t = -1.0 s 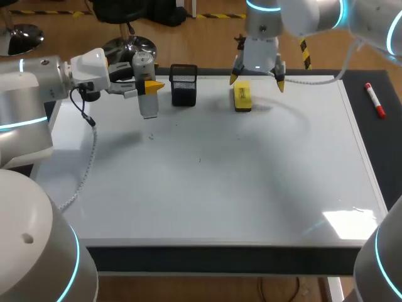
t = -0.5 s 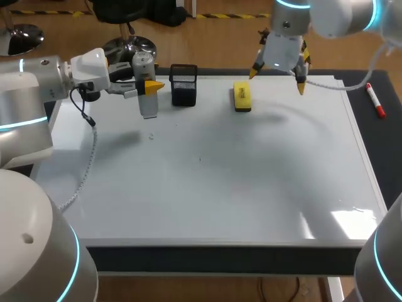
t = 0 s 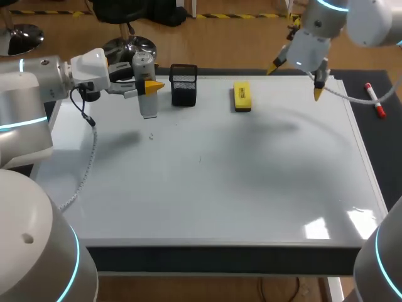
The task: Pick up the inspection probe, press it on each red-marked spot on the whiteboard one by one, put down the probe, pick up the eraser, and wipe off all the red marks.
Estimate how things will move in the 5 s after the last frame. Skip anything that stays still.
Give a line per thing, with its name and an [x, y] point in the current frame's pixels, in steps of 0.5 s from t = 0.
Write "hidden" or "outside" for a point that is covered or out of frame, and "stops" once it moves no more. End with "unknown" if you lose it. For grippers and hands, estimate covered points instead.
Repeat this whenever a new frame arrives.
silver cylindrical inspection probe: [146, 86] [146, 86] [146, 86] [146, 86] [146, 84] [151, 72] [159, 61] [168, 54] [177, 48] [181, 50] [182, 56]
robot's left gripper: [155, 73] [155, 73] [155, 73] [155, 73] [155, 73] [159, 61] [168, 42] [179, 33] [187, 34] [190, 38] [190, 45]
robot's right gripper: [293, 87] [304, 86] [312, 86] [313, 84] stops

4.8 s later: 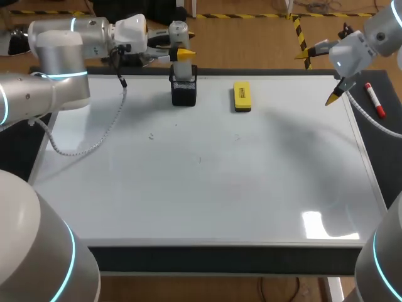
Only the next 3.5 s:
silver cylindrical inspection probe: [182, 53] [182, 59] [182, 65] [183, 68] [184, 70] stops
robot's left gripper: [190, 42] [191, 49] [191, 55] [192, 58] [193, 60] [192, 60] [191, 57] [189, 45]

